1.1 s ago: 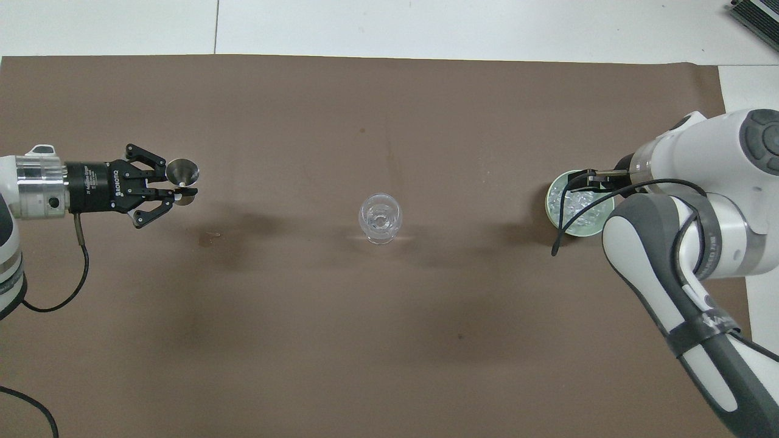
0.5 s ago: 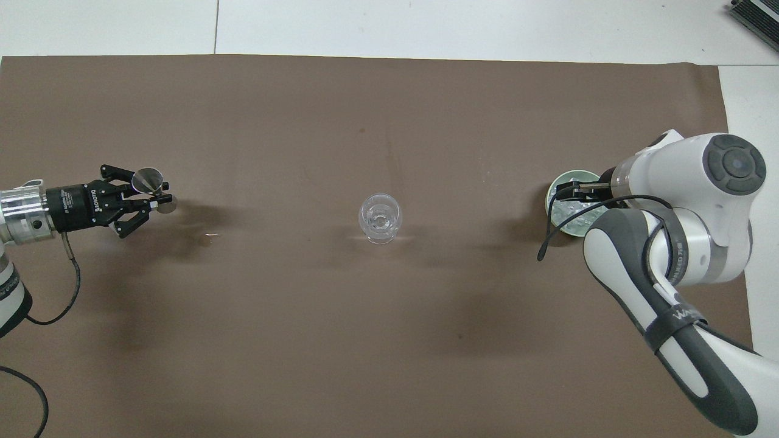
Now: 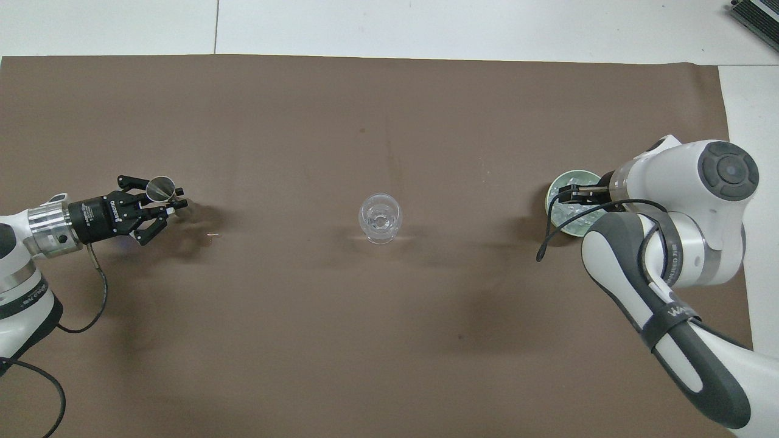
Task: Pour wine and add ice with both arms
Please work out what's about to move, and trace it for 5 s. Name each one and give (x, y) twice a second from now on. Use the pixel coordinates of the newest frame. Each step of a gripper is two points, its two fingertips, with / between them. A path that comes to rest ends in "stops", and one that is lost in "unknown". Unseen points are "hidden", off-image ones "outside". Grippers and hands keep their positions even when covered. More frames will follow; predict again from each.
metal jigger: (168, 196) (177, 204) (181, 209) stops
clear ice cube: (575, 200) (575, 200) (576, 199) (586, 194) (614, 192) (653, 197) (639, 194) (534, 205) (426, 184) hidden hidden
left gripper: (181, 191)/(186, 203) (189, 198)/(194, 212) (192, 203)/(197, 216) (193, 204)/(198, 216) (191, 202)/(199, 222) (181, 197)/(197, 239) (159, 201)/(175, 250) (123, 205)/(122, 257) (59, 187)/(42, 243) (51, 194)/(10, 241) (73, 203)/(68, 209)
right gripper: (573, 192)/(573, 206) (573, 193)/(573, 206) (575, 194)/(575, 204) (585, 188)/(585, 198) (614, 186)/(614, 196) (652, 190)/(652, 200) (638, 188)/(638, 198) (533, 199)/(533, 208) (424, 179)/(424, 189) (383, 196)/(383, 207) (380, 211)/(380, 222)

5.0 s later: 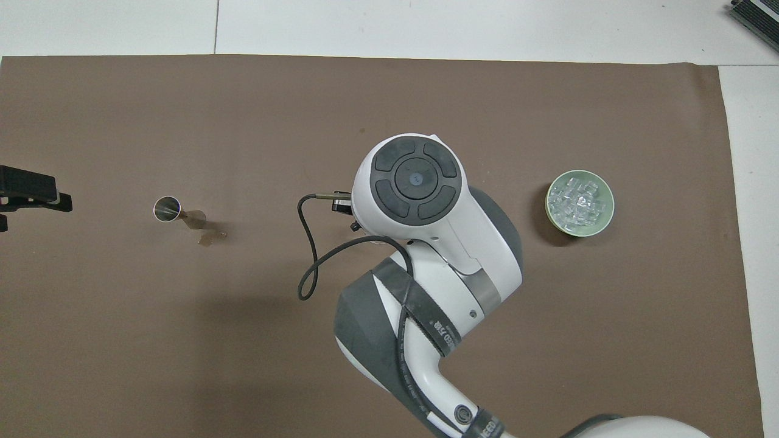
left gripper: (71, 202)/(66, 208) (108, 218)/(107, 226) (110, 213)/(109, 221) (105, 211)/(104, 220) (97, 218)/(95, 228) (89, 225)/(86, 236) (82, 226)/(80, 237) (73, 226)/(72, 238) stops
right gripper: (380, 211)/(380, 221) (380, 212)/(380, 223) (380, 211)/(380, 224) (380, 209)/(380, 225) (381, 206)/(381, 225) (405, 196)/(404, 216) (519, 187)/(515, 209) (654, 188)/(648, 213) (737, 189)/(731, 216) (754, 195)/(749, 222) (745, 200)/(740, 226)

